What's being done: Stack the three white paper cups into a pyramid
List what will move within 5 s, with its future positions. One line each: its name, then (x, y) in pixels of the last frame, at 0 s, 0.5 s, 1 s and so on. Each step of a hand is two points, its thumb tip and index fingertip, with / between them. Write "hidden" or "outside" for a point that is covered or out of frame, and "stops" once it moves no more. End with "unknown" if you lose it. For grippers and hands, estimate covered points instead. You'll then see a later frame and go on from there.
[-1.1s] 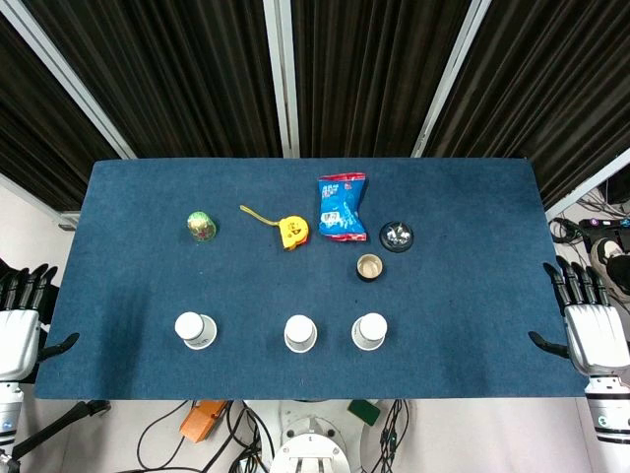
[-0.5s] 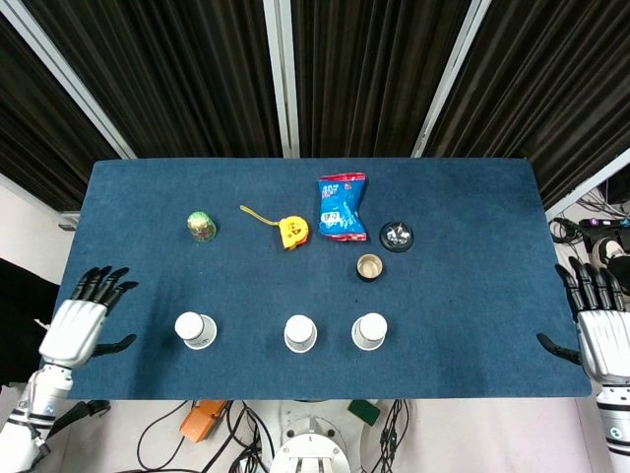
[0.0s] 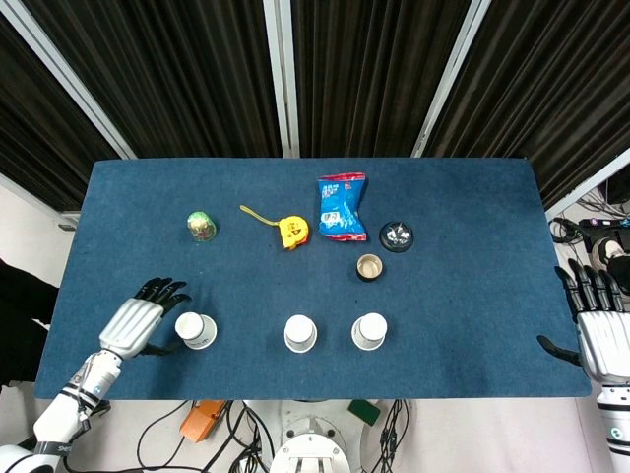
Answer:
white paper cup: (196, 330) (198, 331) (219, 331) (252, 331) (265, 330) (268, 332) stops
white paper cup: (369, 331) (369, 331) (369, 331) (369, 331) (369, 331) (369, 331) (369, 331) (369, 331) (369, 331) (369, 330) (349, 317)
left robot hand: (175, 350)/(191, 299) (184, 344)/(195, 306) (206, 342)/(216, 309) (240, 341)/(250, 308) (255, 339)/(266, 308) (260, 341)/(269, 309) (247, 344)/(257, 301) (199, 326)/(203, 275) (170, 322)/(166, 270) (169, 322)/(165, 270) (157, 324)/(152, 274)
right robot hand: (537, 337)/(555, 267) (537, 336)/(554, 267) (539, 337)/(557, 268) (542, 339)/(562, 270) (546, 342)/(566, 273) (546, 342)/(567, 274) (524, 344)/(533, 276) (448, 357)/(427, 292) (395, 347)/(367, 303) (382, 340)/(361, 307) (362, 328)/(341, 297)

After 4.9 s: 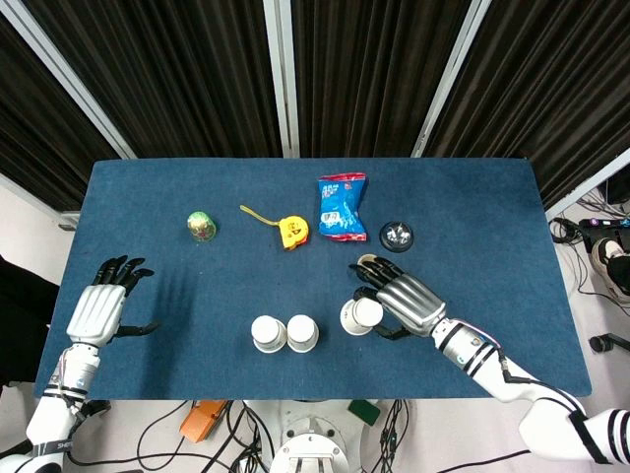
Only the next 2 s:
white paper cup: (361, 316) (300, 322) (281, 325) stops
left robot hand: (159, 323)/(154, 273) (150, 329)/(145, 277) (148, 329)/(140, 279) (148, 330)/(140, 279) (140, 324)/(132, 275)
right robot hand: (374, 327)/(354, 297) (316, 330)/(289, 299) (292, 332)/(266, 303) (286, 332)/(260, 304) (305, 312)/(269, 269)

